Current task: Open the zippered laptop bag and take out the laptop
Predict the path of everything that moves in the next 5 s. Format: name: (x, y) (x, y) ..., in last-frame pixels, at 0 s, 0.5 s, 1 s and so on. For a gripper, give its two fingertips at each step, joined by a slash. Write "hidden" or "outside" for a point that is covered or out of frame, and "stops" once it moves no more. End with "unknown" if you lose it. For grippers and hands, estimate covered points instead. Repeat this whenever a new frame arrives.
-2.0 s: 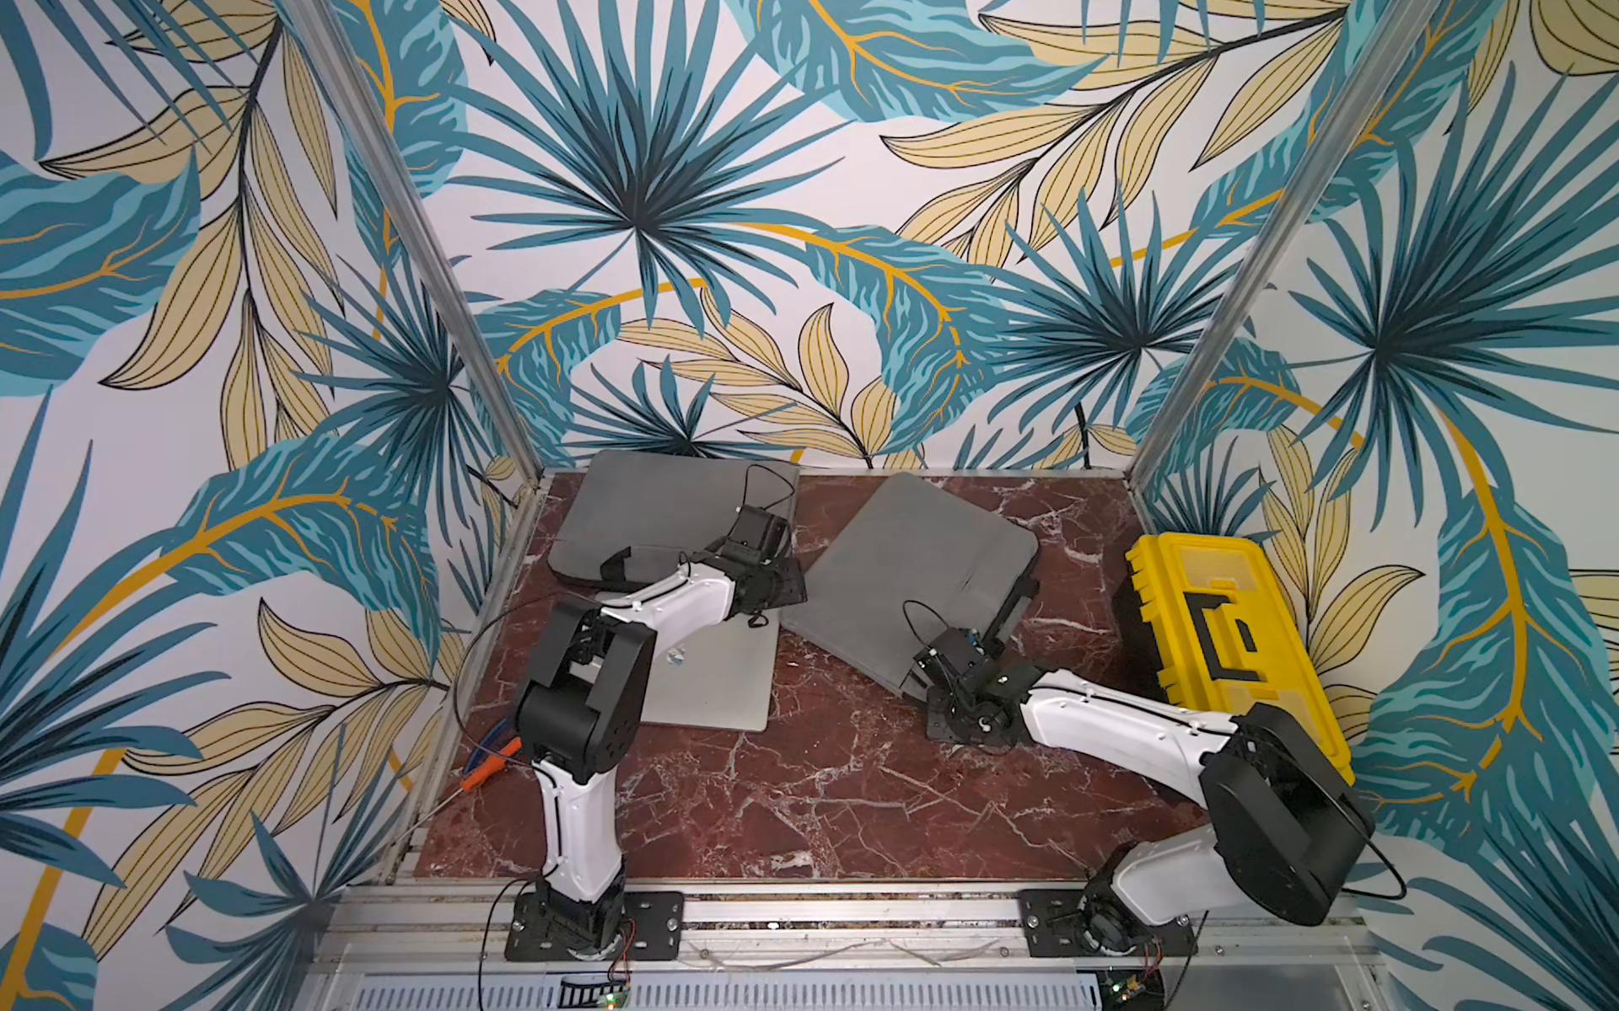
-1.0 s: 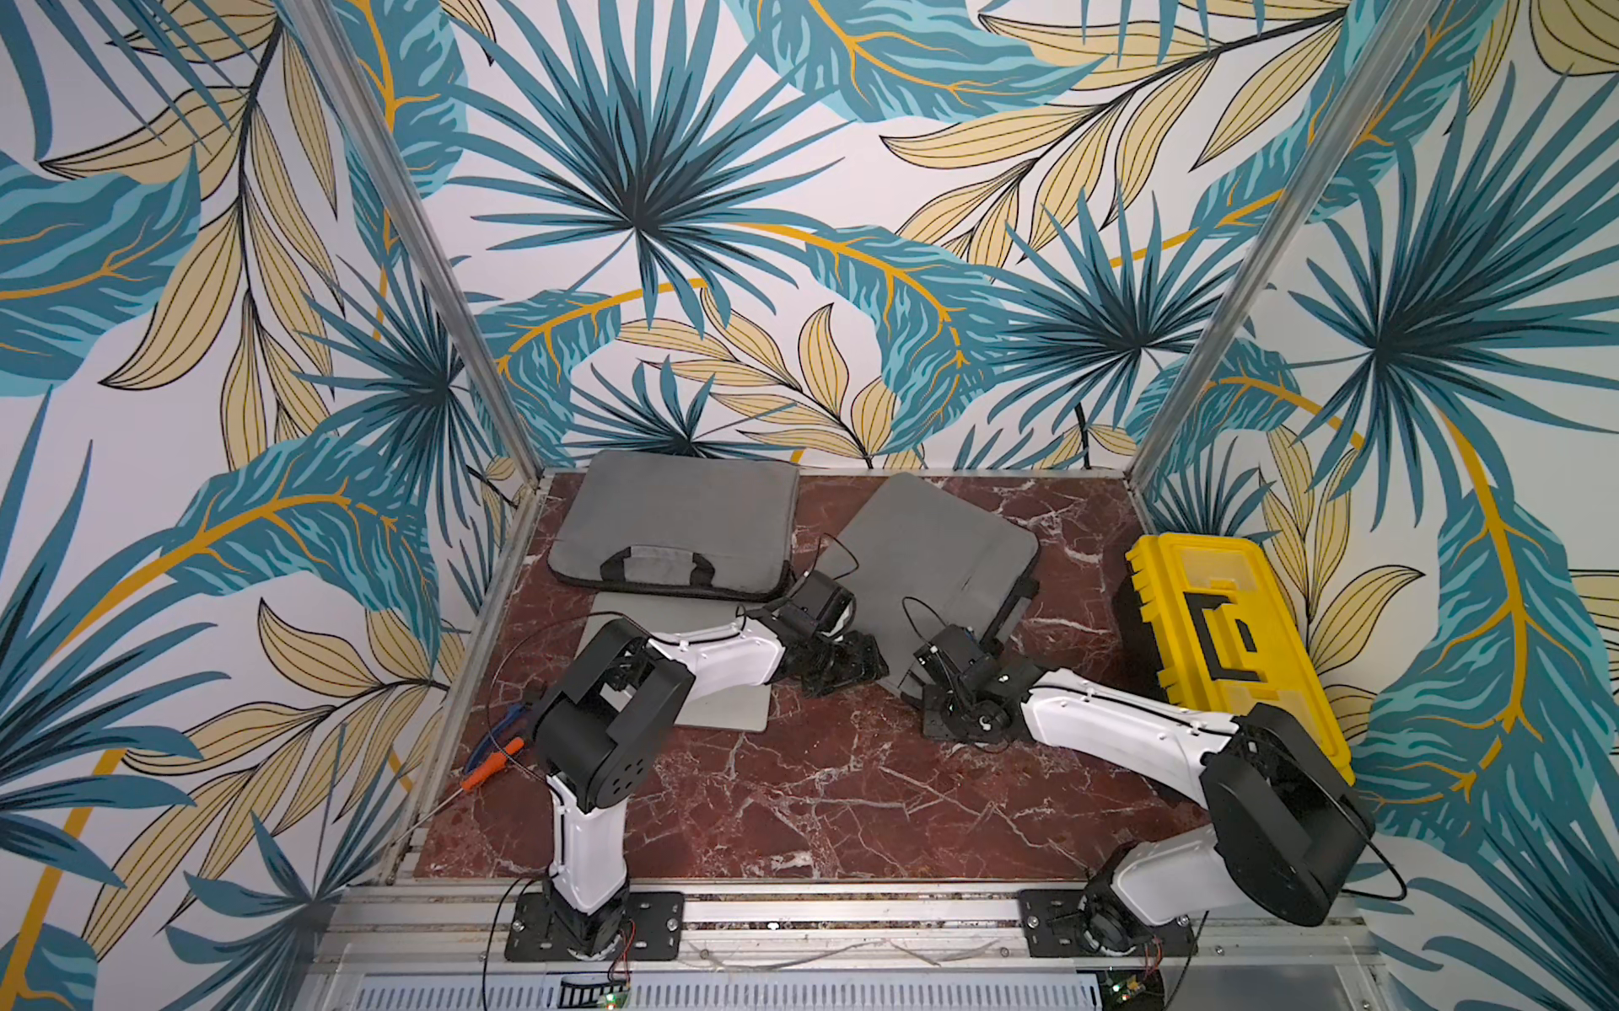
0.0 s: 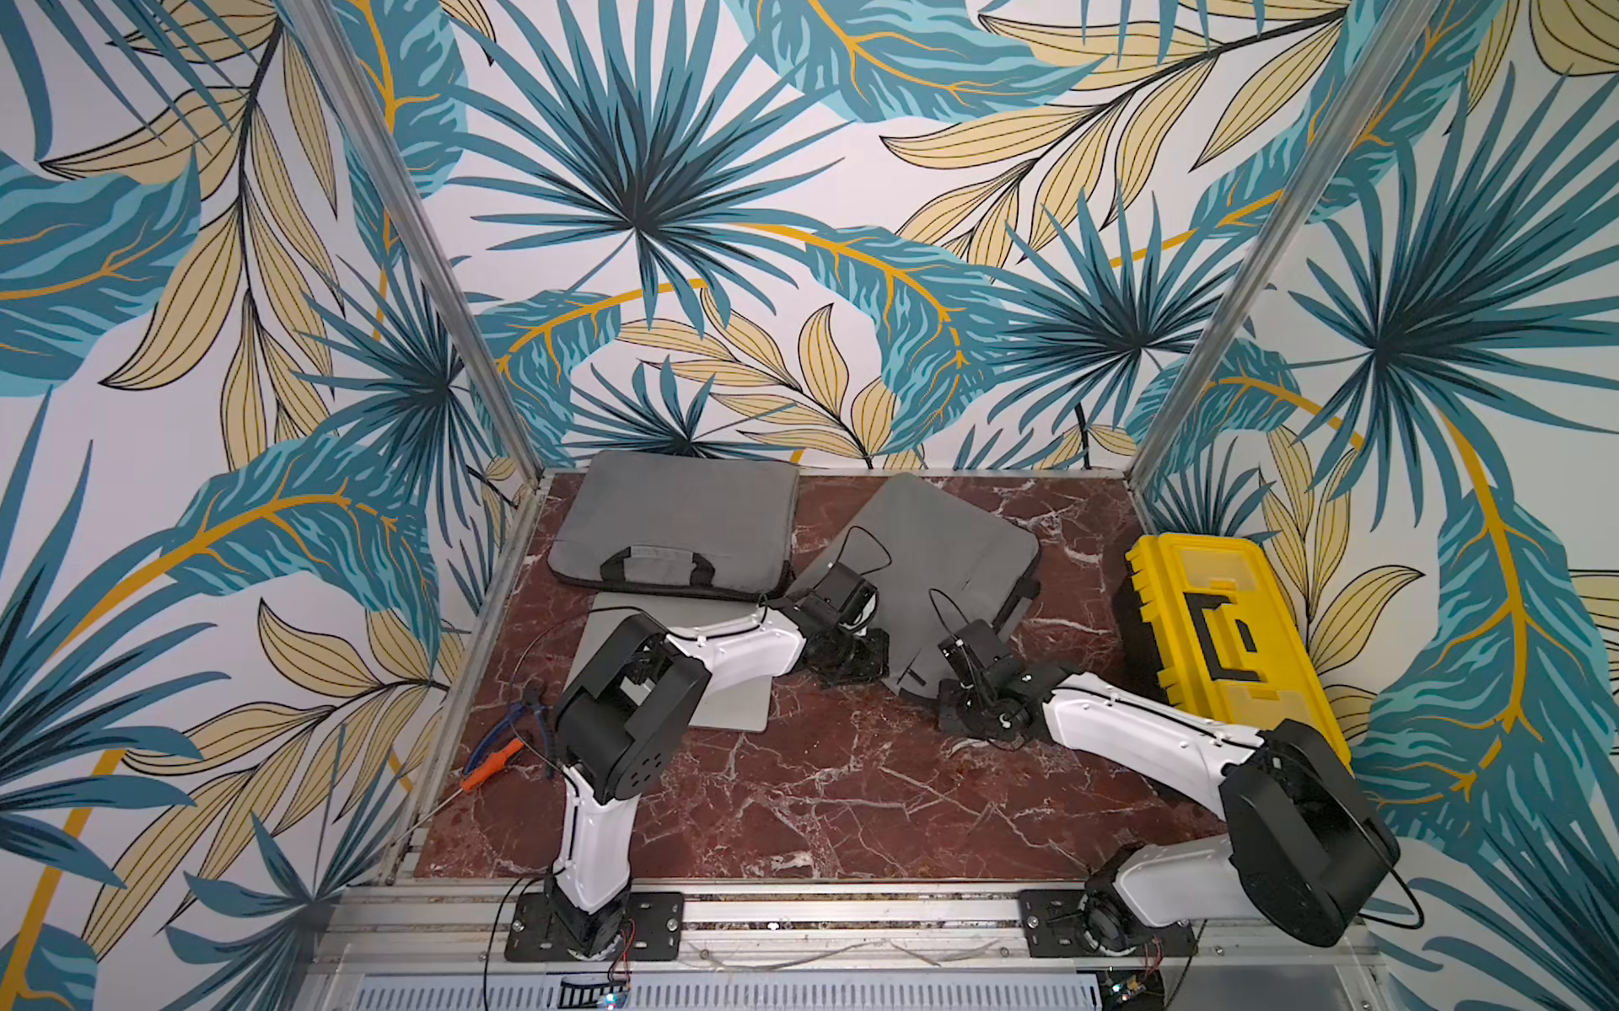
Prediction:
grey zippered laptop bag: (913, 579) (910, 578) (906, 577) (906, 580) (906, 586) (908, 593) (910, 603) (915, 609) (926, 610) (937, 611) (941, 612)
robot's left gripper: (884, 670)/(885, 670) (874, 662)/(875, 662) (858, 650)/(858, 650) (853, 656)/(854, 656) (843, 660)/(844, 661) (835, 664)/(835, 664) (819, 663)/(820, 664) (805, 659)/(805, 659) (810, 629)/(810, 629) (805, 602)/(822, 603) (792, 628)/(842, 622)
robot's right gripper: (951, 714)/(951, 714) (956, 706)/(956, 706) (957, 688)/(957, 688) (968, 673)/(968, 673) (983, 660)/(983, 660) (996, 659)/(996, 659) (1003, 658)/(1003, 658) (1011, 682)/(1011, 682) (1014, 704)/(1014, 704) (1010, 716)/(1011, 717) (1010, 718)/(1010, 718)

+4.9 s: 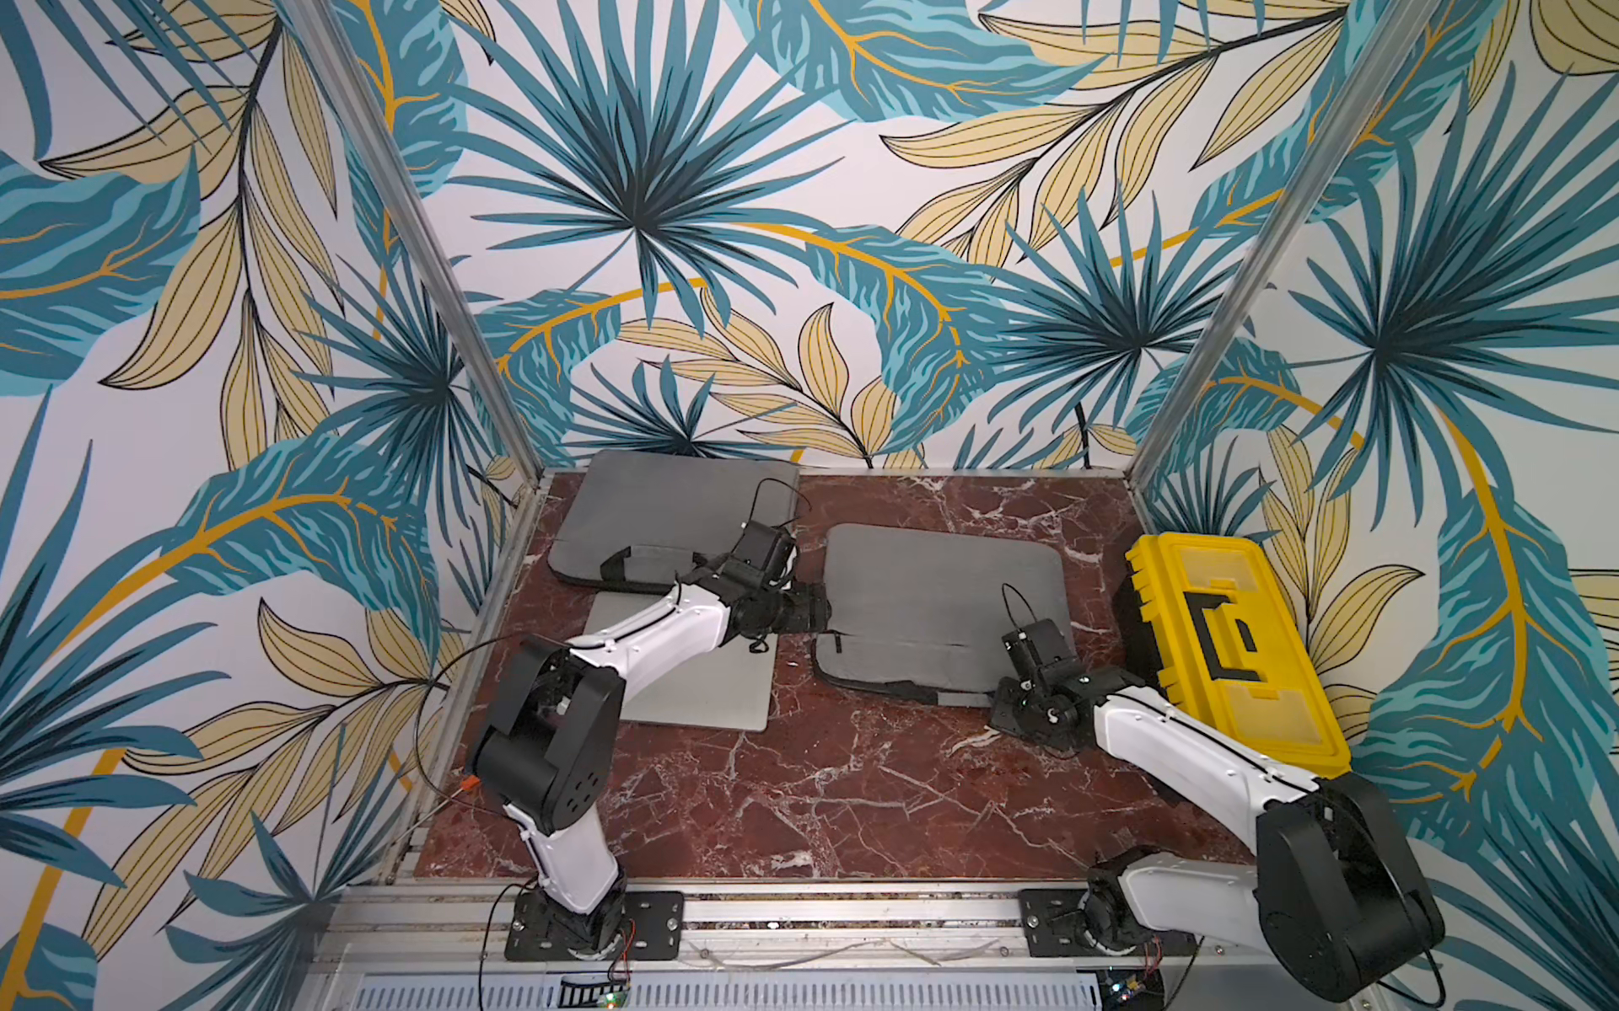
grey zippered laptop bag: (941, 612) (941, 612) (941, 612) (959, 604) stops
robot's left gripper: (784, 617)/(830, 612) (803, 672)/(858, 656) (823, 676)/(867, 661) (831, 645)/(843, 641) (826, 591)/(849, 586) (815, 597)/(852, 584) (855, 655)/(898, 642) (879, 644)/(902, 635) (888, 631)/(889, 630) (880, 624)/(881, 624) (876, 621)/(877, 621)
robot's right gripper: (1010, 718)/(1010, 718) (1007, 718)/(1007, 718) (1002, 716)/(1003, 716) (984, 718)/(984, 718) (943, 713)/(943, 713) (938, 708)/(938, 708) (923, 689)/(923, 689) (918, 695)/(918, 695) (930, 704)/(930, 704) (958, 738)/(958, 738) (977, 749)/(977, 749)

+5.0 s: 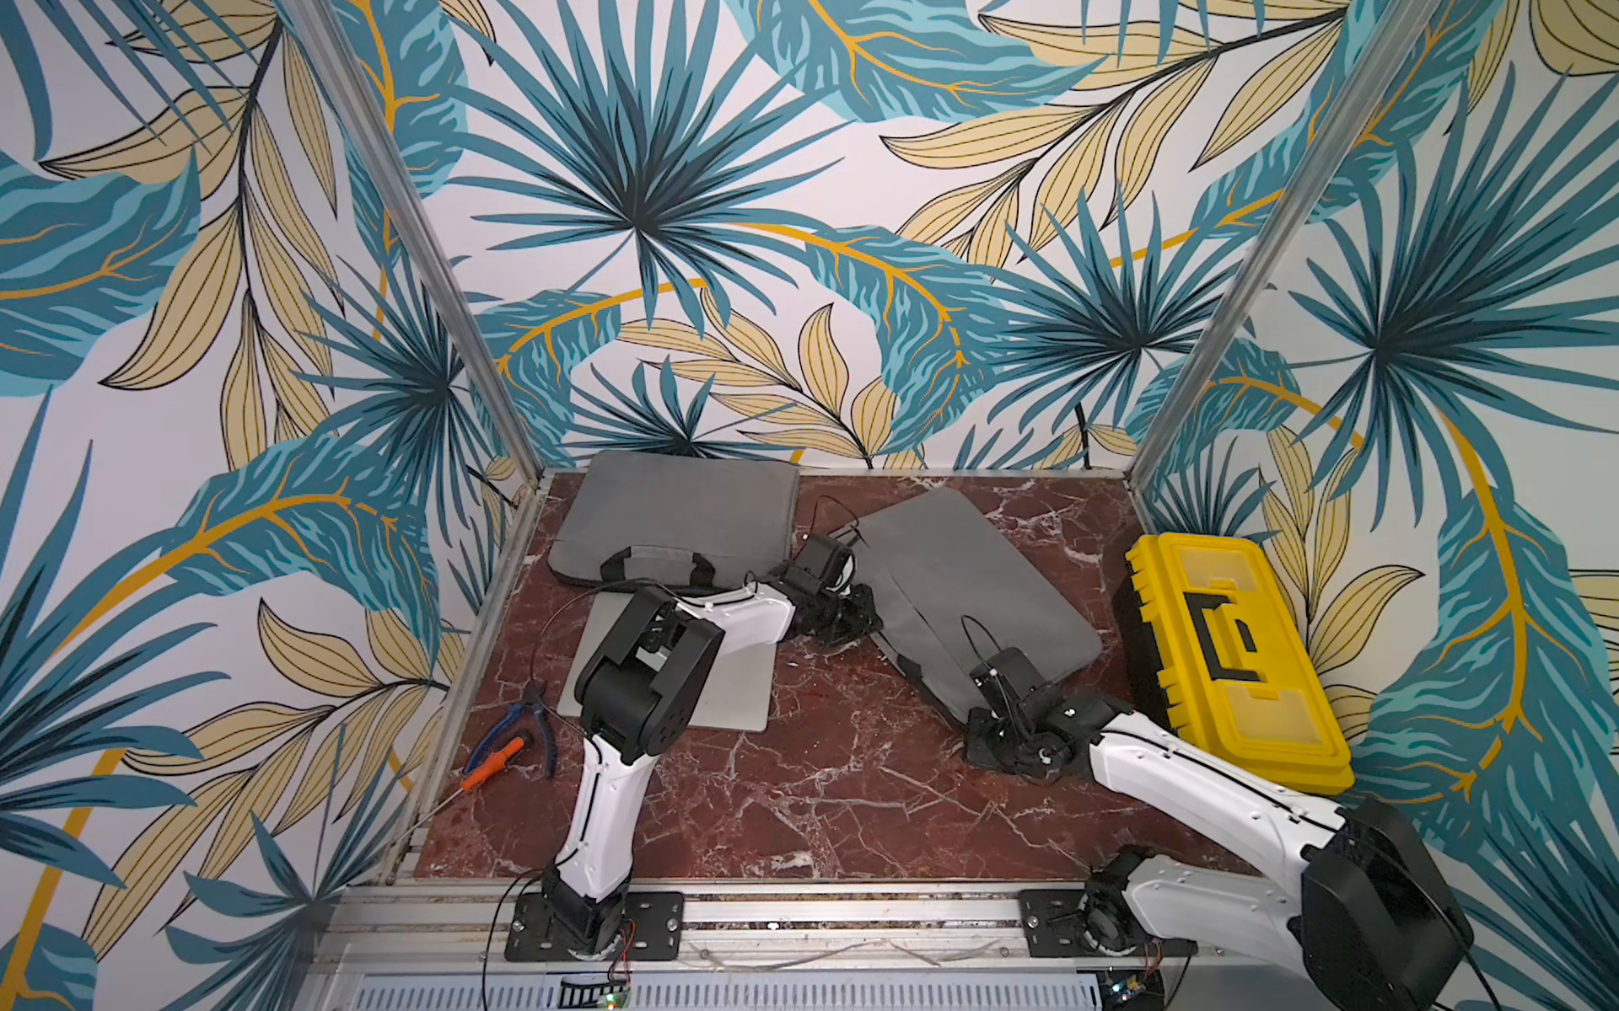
robot's left gripper: (876, 621)/(877, 621) (837, 604)/(866, 589) (881, 640)/(916, 625) (897, 668)/(926, 656) (914, 672)/(914, 672) (916, 671)/(916, 671) (901, 673)/(920, 665) (834, 630)/(883, 610) (748, 615)/(796, 586) (717, 618)/(762, 582) (714, 613)/(759, 577)
robot's right gripper: (977, 749)/(977, 749) (955, 738)/(955, 738) (944, 730)/(944, 730) (926, 716)/(926, 716) (930, 719)/(930, 719) (957, 719)/(957, 719) (964, 708)/(980, 709) (931, 649)/(965, 649) (879, 640)/(933, 622) (893, 670)/(944, 648) (906, 665)/(941, 650)

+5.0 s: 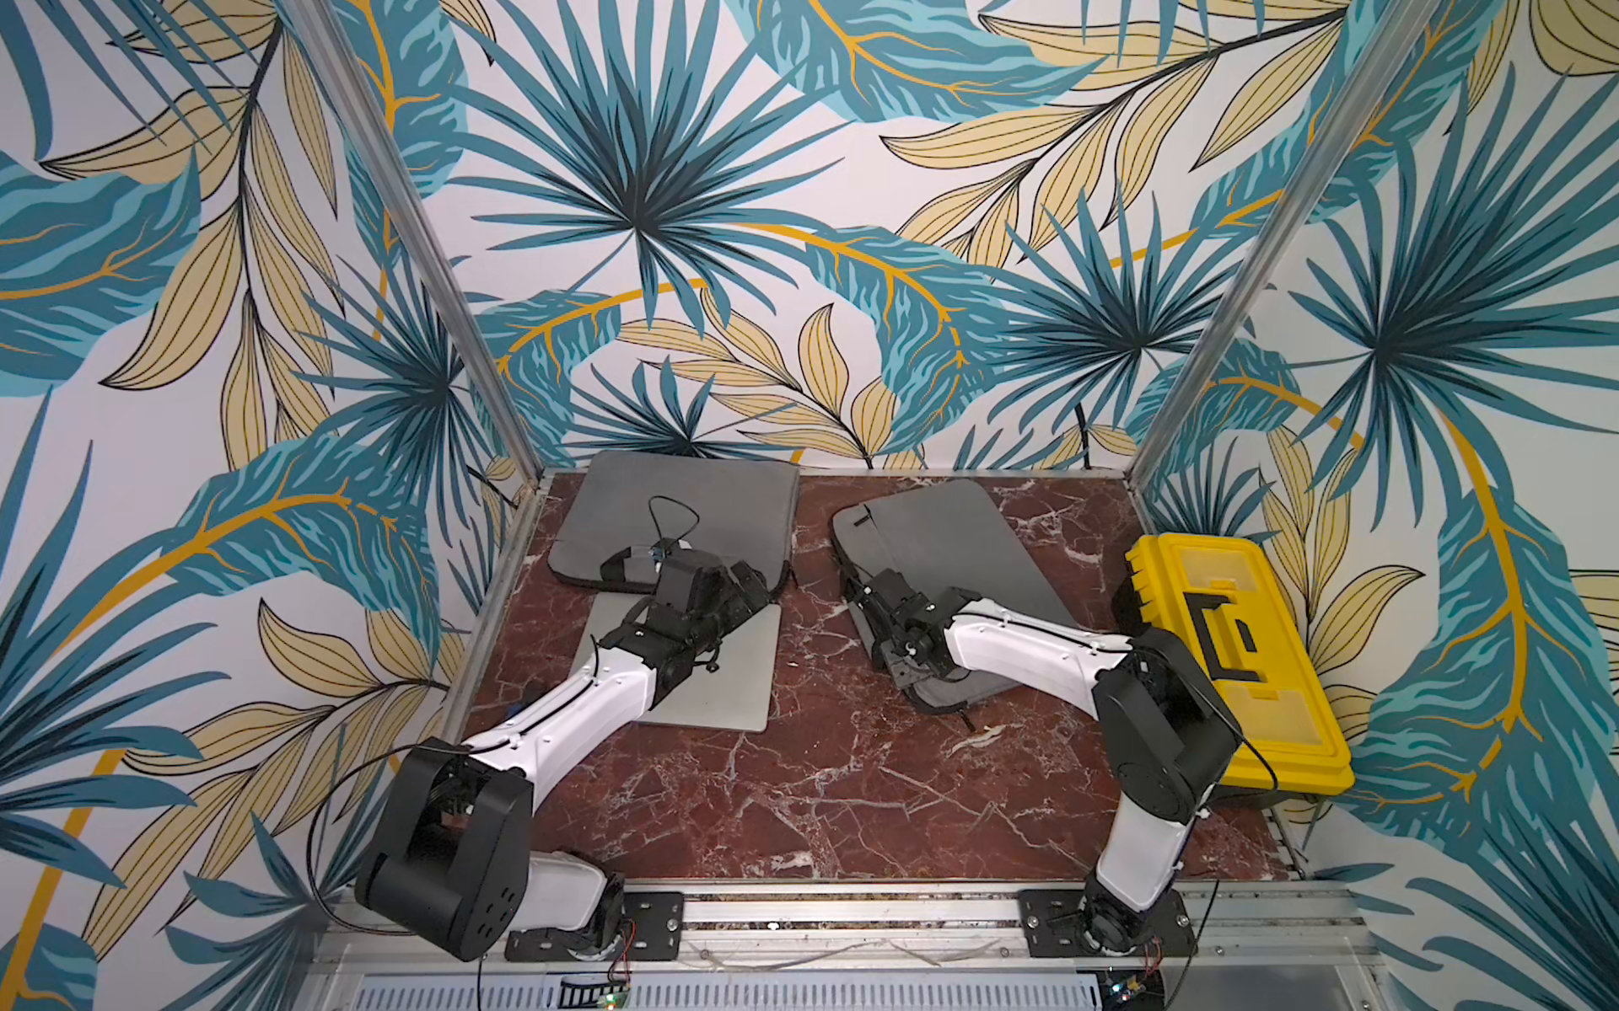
grey zippered laptop bag: (954, 591) (961, 584) (948, 575) (946, 581) (946, 592) (948, 596) (949, 596) (943, 590) (929, 584) stops
robot's left gripper: (714, 613)/(759, 577) (731, 621)/(774, 586) (812, 589)/(851, 558) (852, 588)/(887, 556) (882, 557)/(892, 546) (887, 552)/(891, 548) (887, 545)/(891, 541) (834, 557)/(864, 523) (815, 602)/(843, 571) (850, 616)/(873, 590) (863, 606)/(884, 582)
robot's right gripper: (906, 665)/(941, 650) (924, 640)/(924, 640) (926, 610)/(926, 610) (917, 616)/(917, 616) (908, 634)/(913, 632) (863, 624)/(923, 608) (892, 605)/(935, 597) (923, 588)/(929, 587) (922, 581)/(927, 580) (914, 579)/(919, 578) (905, 583)/(909, 582)

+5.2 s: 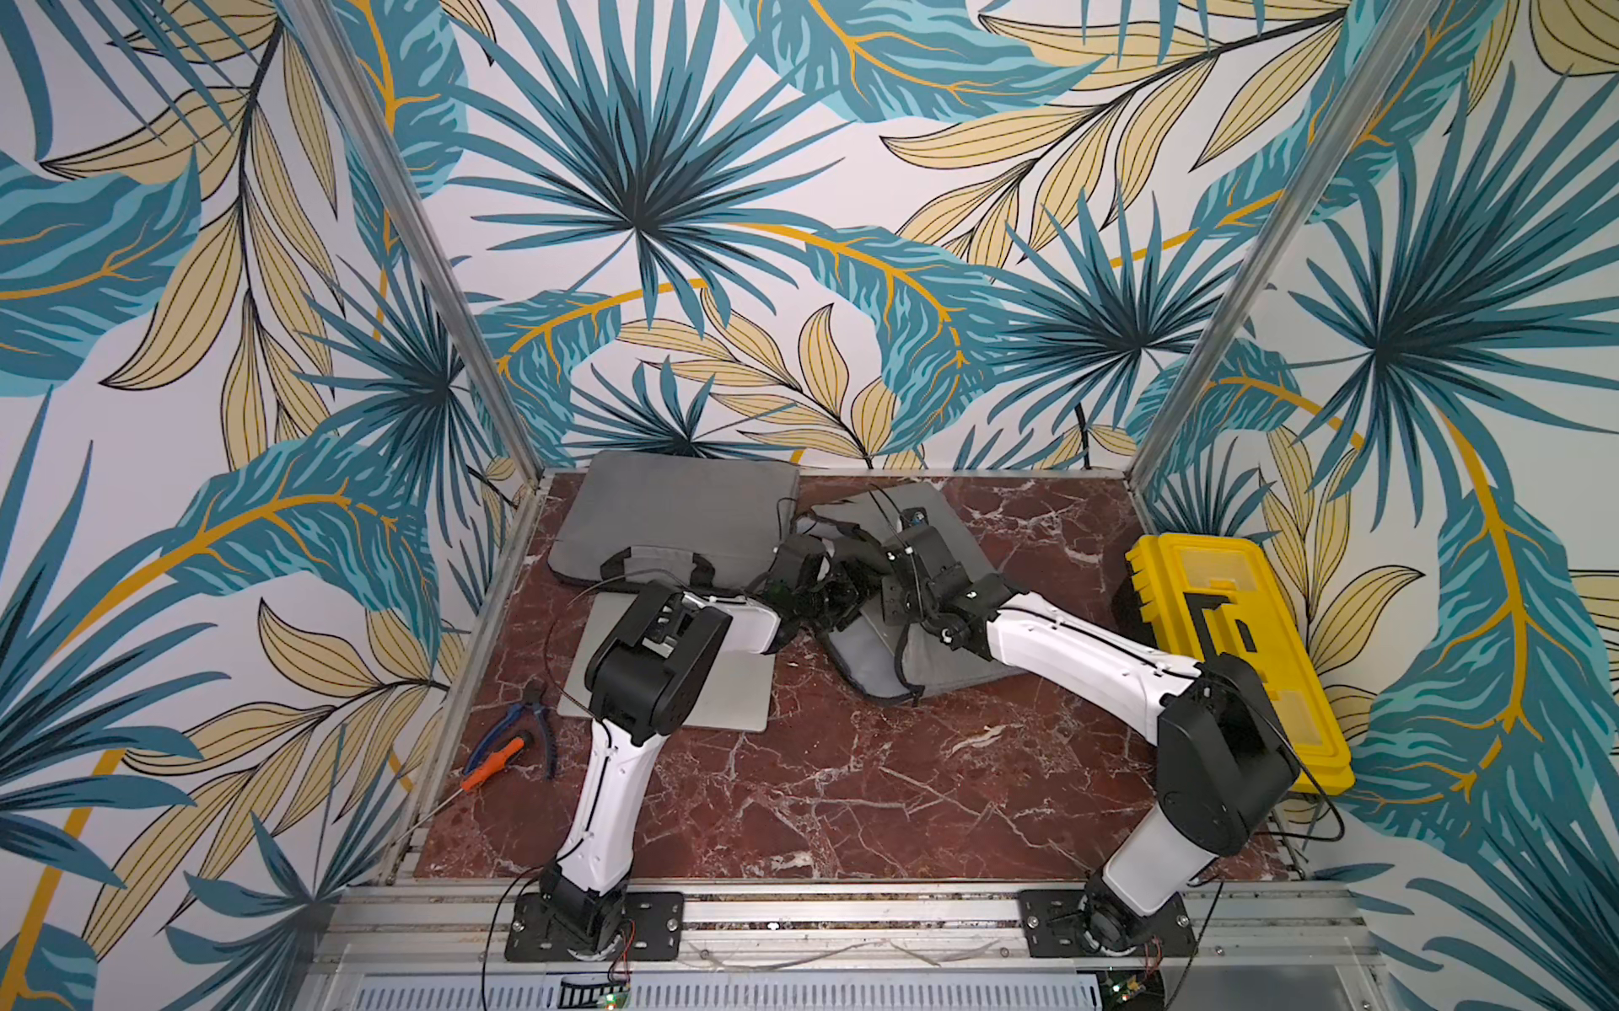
grey zippered laptop bag: (918, 586) (916, 586) (916, 584) (921, 571) (921, 559) (922, 555) (924, 559) (930, 560) (936, 556) (946, 546) (951, 536)
silver laptop: (918, 589) (916, 589) (913, 586) (878, 589) (849, 609) (841, 641) (828, 665) (811, 686) (812, 696) (821, 708) (841, 714)
robot's left gripper: (871, 601)/(889, 579) (881, 588)/(888, 578) (877, 569)/(880, 565) (834, 570)/(837, 566) (810, 585)/(812, 581) (803, 614)/(806, 609) (793, 637)/(795, 632) (773, 659)/(776, 654) (775, 663)/(778, 658) (791, 678)/(794, 673) (816, 684)/(820, 681)
robot's right gripper: (898, 585)/(904, 584) (890, 584)/(894, 583) (895, 578)/(900, 578) (910, 565)/(915, 565) (914, 563)/(918, 561) (919, 570)/(935, 564) (914, 586)/(952, 578) (917, 645)/(933, 646) (923, 685)/(934, 686) (970, 657)/(988, 659) (1001, 635)/(1030, 639)

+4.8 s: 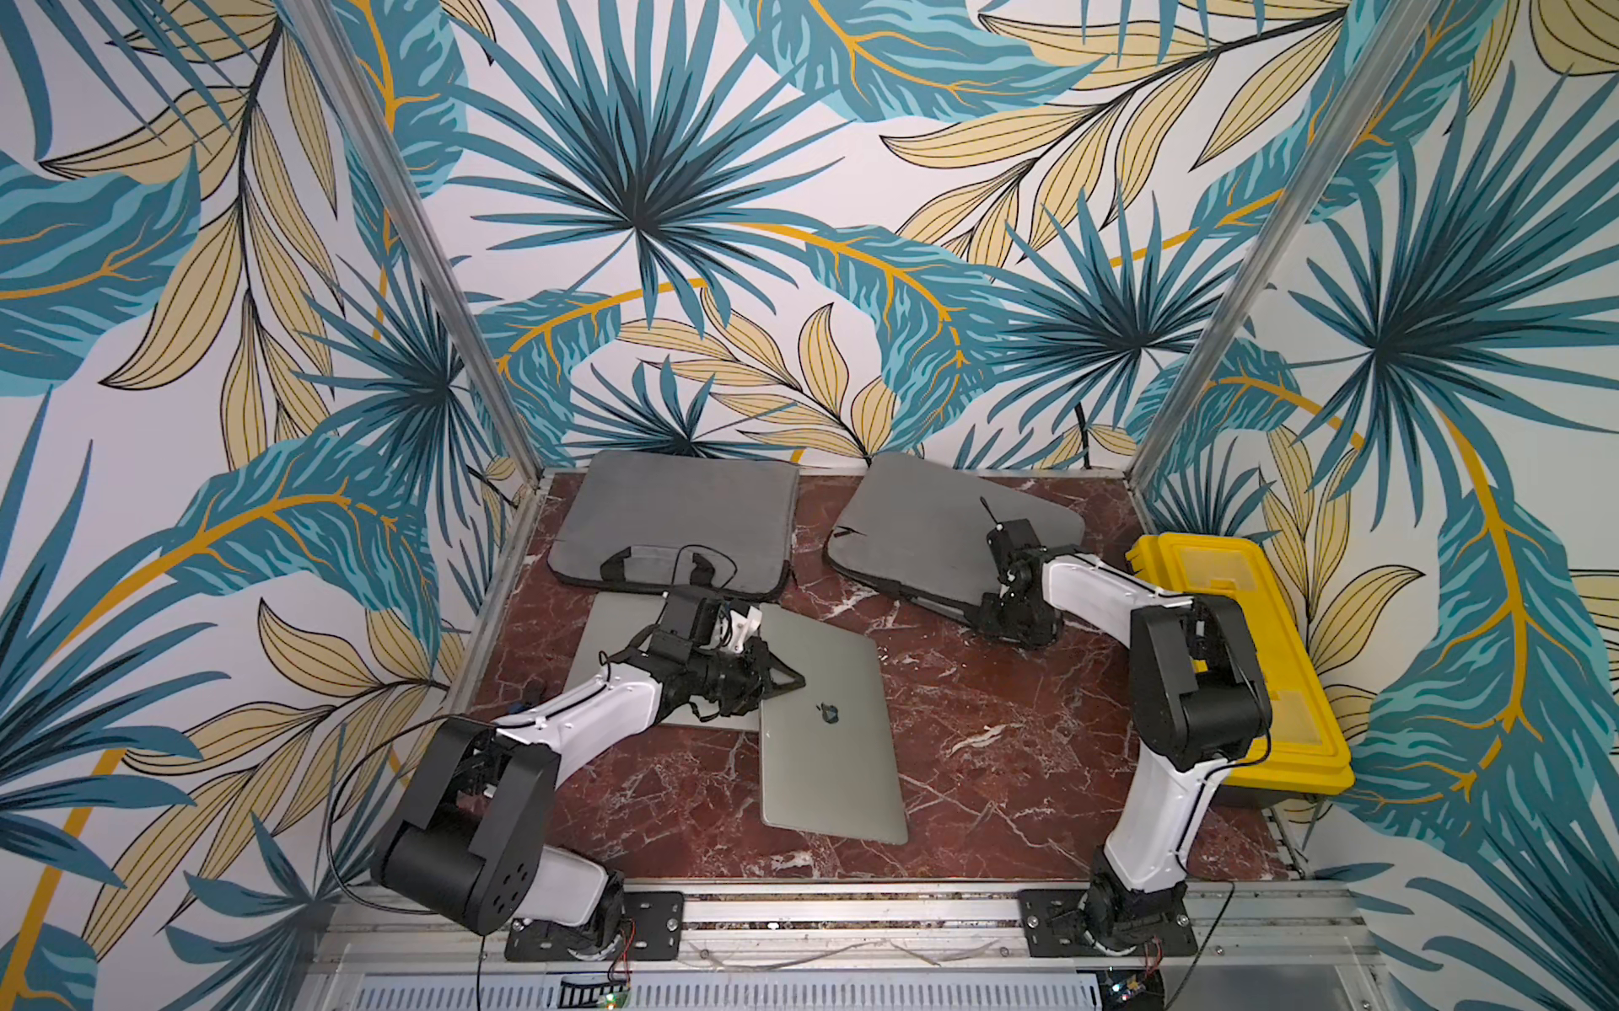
silver laptop: (827, 718) (861, 709) (885, 707) (893, 714) stops
robot's left gripper: (800, 685)/(804, 681) (838, 675)/(842, 672) (862, 673)/(866, 670) (857, 689)/(872, 678) (849, 690)/(878, 669) (823, 676)/(855, 648) (809, 672)/(842, 644) (758, 627)/(808, 607) (633, 611)/(700, 591) (548, 651)/(623, 627) (552, 652)/(620, 633)
robot's right gripper: (991, 638)/(1014, 641) (1000, 618)/(1035, 620) (986, 613)/(1044, 619) (977, 584)/(1033, 598) (976, 576)/(1031, 592) (982, 578)/(1037, 595) (999, 568)/(1057, 585) (1020, 574)/(1081, 592) (1035, 587)/(1097, 604) (1057, 613)/(1124, 631) (1058, 604)/(1125, 620)

